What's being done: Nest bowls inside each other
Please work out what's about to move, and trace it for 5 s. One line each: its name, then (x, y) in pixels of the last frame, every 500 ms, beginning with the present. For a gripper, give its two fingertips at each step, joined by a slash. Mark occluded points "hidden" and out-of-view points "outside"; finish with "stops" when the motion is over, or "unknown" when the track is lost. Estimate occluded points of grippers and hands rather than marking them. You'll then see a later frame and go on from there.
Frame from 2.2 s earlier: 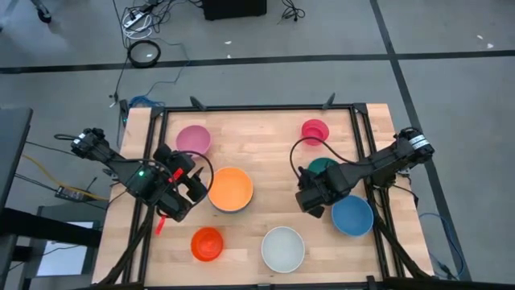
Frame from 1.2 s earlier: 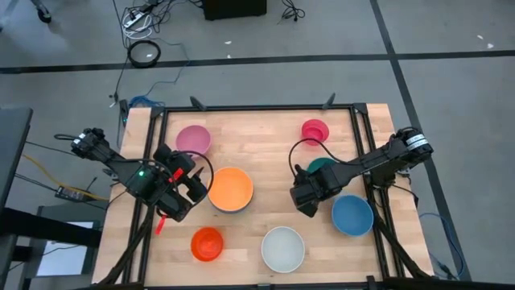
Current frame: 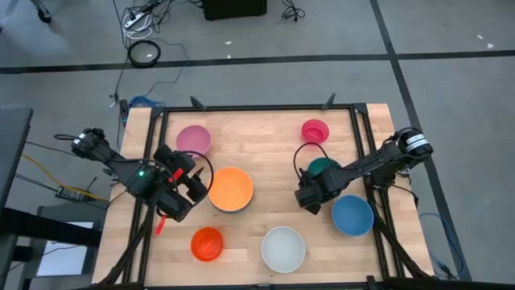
green bowl: (324, 176) (323, 172) (299, 168) (255, 174) (246, 177) (238, 180) (234, 184) stops
robot's right gripper: (315, 193)/(320, 184) (315, 188)/(315, 188) (292, 188)/(292, 188) (256, 195)/(256, 195) (243, 193)/(243, 193) (239, 200)/(239, 200) (239, 201)/(239, 199) (241, 207)/(241, 201) (266, 215)/(266, 210) (291, 253)/(290, 245) (304, 271)/(300, 260)

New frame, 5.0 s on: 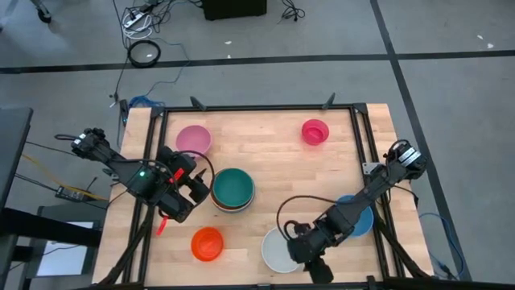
green bowl: (233, 187) (233, 187) (233, 187) (233, 187) (233, 187) (231, 186) (223, 183) stops
white bowl: (283, 250) (283, 250) (283, 250) (281, 244) (276, 230) (267, 213) (241, 187) (227, 178) (223, 181) (223, 183) (225, 185)
robot's right gripper: (304, 271)/(300, 260) (310, 251)/(304, 241) (311, 257)/(304, 249) (305, 256)/(299, 251) (299, 251)/(299, 250) (279, 223)/(279, 223) (252, 202)/(252, 202) (236, 194)/(236, 194) (236, 202)/(236, 202) (233, 202)/(233, 202) (233, 198)/(232, 195)

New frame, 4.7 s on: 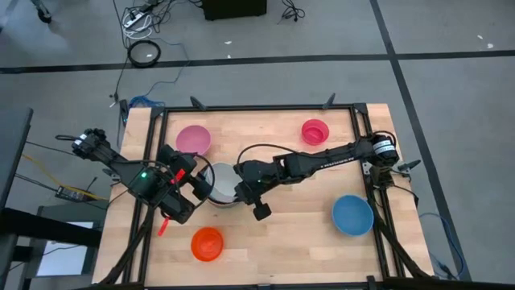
blue bowl: (352, 215) (352, 215) (352, 215) (352, 215) (352, 215) (352, 215) (352, 215) (352, 215) (354, 215) (349, 208) (315, 191)
robot's right gripper: (233, 201)/(233, 200) (233, 198)/(232, 195) (233, 198)/(232, 195) (228, 184)/(227, 180) (232, 187)/(232, 184) (267, 173)/(267, 170) (320, 210)/(321, 207) (334, 223)/(339, 214) (333, 229)/(339, 220) (336, 224)/(337, 223) (321, 209)/(321, 209)

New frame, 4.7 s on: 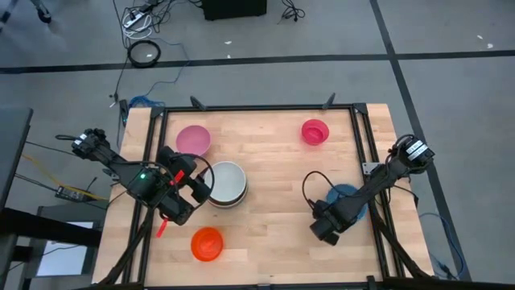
blue bowl: (346, 204) (294, 183) (259, 170) (251, 171) (243, 171) (234, 174) (228, 179) (228, 179) (226, 179) (222, 179) (218, 179)
robot's right gripper: (335, 221)/(335, 221) (297, 202)/(297, 202) (245, 187)/(245, 187) (235, 186)/(235, 186) (240, 188)/(240, 188) (236, 191)/(235, 187) (242, 180)/(242, 176) (249, 167)/(250, 164) (250, 174)/(251, 171) (240, 181)/(241, 179) (237, 189)/(237, 186)

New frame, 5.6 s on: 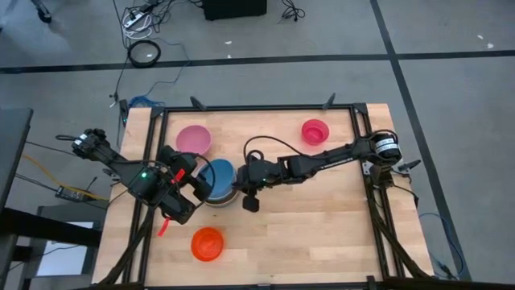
robot's left gripper: (199, 155)/(210, 165) (199, 155)/(210, 166) (199, 155)/(210, 166) (199, 155)/(210, 166) (199, 155)/(210, 165) (193, 149)/(205, 159) (178, 142)/(189, 150) (171, 143)/(181, 152) (173, 149)/(175, 161) (179, 161)/(179, 171) (183, 159)/(181, 169)
robot's right gripper: (232, 189)/(233, 187) (226, 181)/(226, 180) (229, 178)/(229, 178) (233, 181)/(233, 181) (280, 142)/(280, 142) (289, 141)/(293, 135) (283, 152)/(287, 145) (282, 166)/(286, 158) (281, 170)/(285, 162) (283, 177)/(286, 168) (286, 186)/(289, 177)

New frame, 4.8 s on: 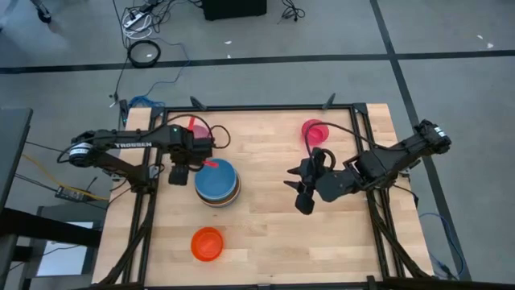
light pink bowl: (193, 142) hidden hidden hidden (193, 142) hidden hidden hidden (200, 124) (212, 151) (215, 168)
robot's left gripper: (185, 159)/(183, 169) (179, 158)/(177, 168) (191, 146)/(189, 156) (191, 148)/(190, 157) (190, 149)/(189, 158) (187, 154)/(187, 164) (192, 155)/(192, 160) (188, 149)/(188, 149) (198, 143)/(198, 143) (207, 171)/(207, 171) (208, 189)/(208, 189)

